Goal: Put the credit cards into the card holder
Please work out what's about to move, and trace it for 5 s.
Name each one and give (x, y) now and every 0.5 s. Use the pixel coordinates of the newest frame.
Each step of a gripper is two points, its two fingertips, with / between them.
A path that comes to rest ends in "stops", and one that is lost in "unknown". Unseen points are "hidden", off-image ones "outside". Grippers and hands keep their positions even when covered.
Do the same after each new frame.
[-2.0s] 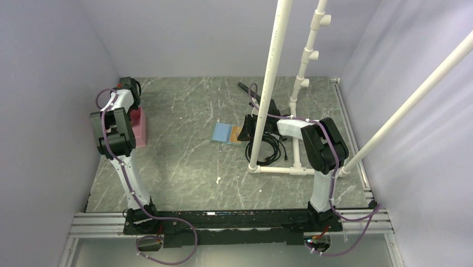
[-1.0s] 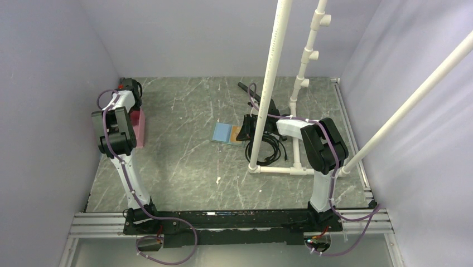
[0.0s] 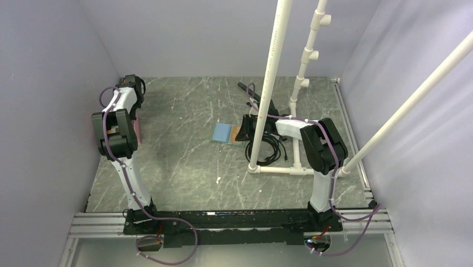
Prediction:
pink box: (123, 128) (134, 126) (147, 123) (152, 121) stops
black credit card: hidden hidden hidden (139, 109) (165, 102) (207, 110) (229, 119) (236, 123) (237, 130) (234, 134) (232, 133)
robot's left gripper: (118, 126)/(118, 126) (134, 126)/(134, 126) (163, 116)/(163, 116) (147, 116)/(147, 116) (153, 104)/(153, 104) (213, 116)/(213, 116) (223, 119)/(223, 119) (222, 123)/(226, 119) (220, 134)/(220, 134) stops
robot's right gripper: (236, 139)/(238, 139) (235, 140)/(237, 140) (234, 140)/(236, 140) (235, 140)/(237, 140) (236, 140)/(238, 140) (238, 127)/(243, 129) (234, 122)/(236, 124) (239, 124)/(239, 124) (237, 135)/(238, 136) (236, 137)/(236, 137) (233, 132)/(234, 132)

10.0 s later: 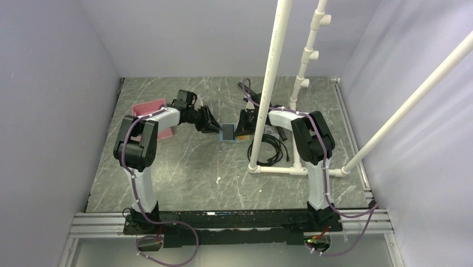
black credit card: (228, 132) (228, 132) (228, 132) (228, 132) (228, 132) (228, 131) (228, 131) (237, 132) (240, 132) stops
robot's left gripper: (219, 131)/(222, 129) (222, 135)/(225, 132) (222, 136)/(226, 133) (221, 134)/(225, 131) (221, 134)/(225, 132) (221, 135)/(225, 133) (225, 135)/(228, 133) (235, 129)/(238, 127) (233, 133)/(239, 130) (149, 116)/(169, 111) (128, 121)/(146, 119)
robot's right gripper: (235, 135)/(236, 135) (235, 135)/(235, 135) (235, 135)/(235, 135) (234, 135)/(235, 135) (234, 135)/(235, 135) (234, 135)/(235, 135) (234, 135)/(234, 135) (239, 128)/(242, 129) (250, 130)/(256, 131) (242, 134)/(247, 135) (240, 130)/(246, 130)

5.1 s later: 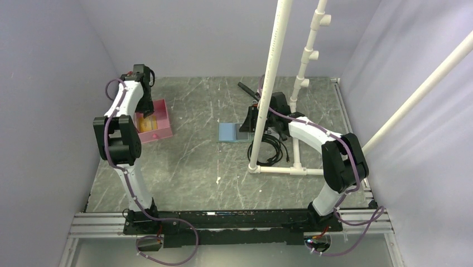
silver credit card: hidden hidden hidden hidden hidden hidden hidden hidden (181, 97) (208, 115) (227, 127)
robot's left gripper: (126, 119)/(143, 118) (124, 124)/(141, 124) (124, 123)/(137, 123) (126, 122)/(134, 122) (128, 123)/(132, 123) (129, 123)/(132, 123) (131, 120)/(132, 120) (135, 119)/(135, 119) (150, 105)/(150, 105) (210, 120)/(210, 120) (224, 125)/(224, 125)

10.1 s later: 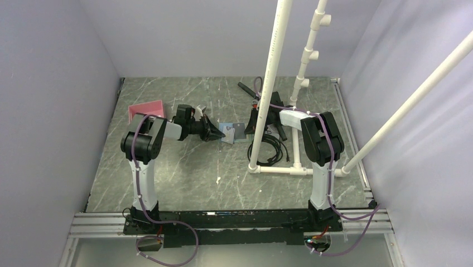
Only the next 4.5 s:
silver credit card: (228, 135) (230, 132) (232, 130) (233, 129) (237, 130) (240, 131) stops
robot's left gripper: (225, 136)/(225, 136) (227, 133)/(227, 133) (228, 130)/(228, 130) (230, 131)/(230, 131) (232, 132)/(238, 129) (234, 132)/(244, 130) (236, 130)/(246, 127) (232, 129)/(242, 126) (238, 131)/(248, 127) (224, 130)/(235, 125)

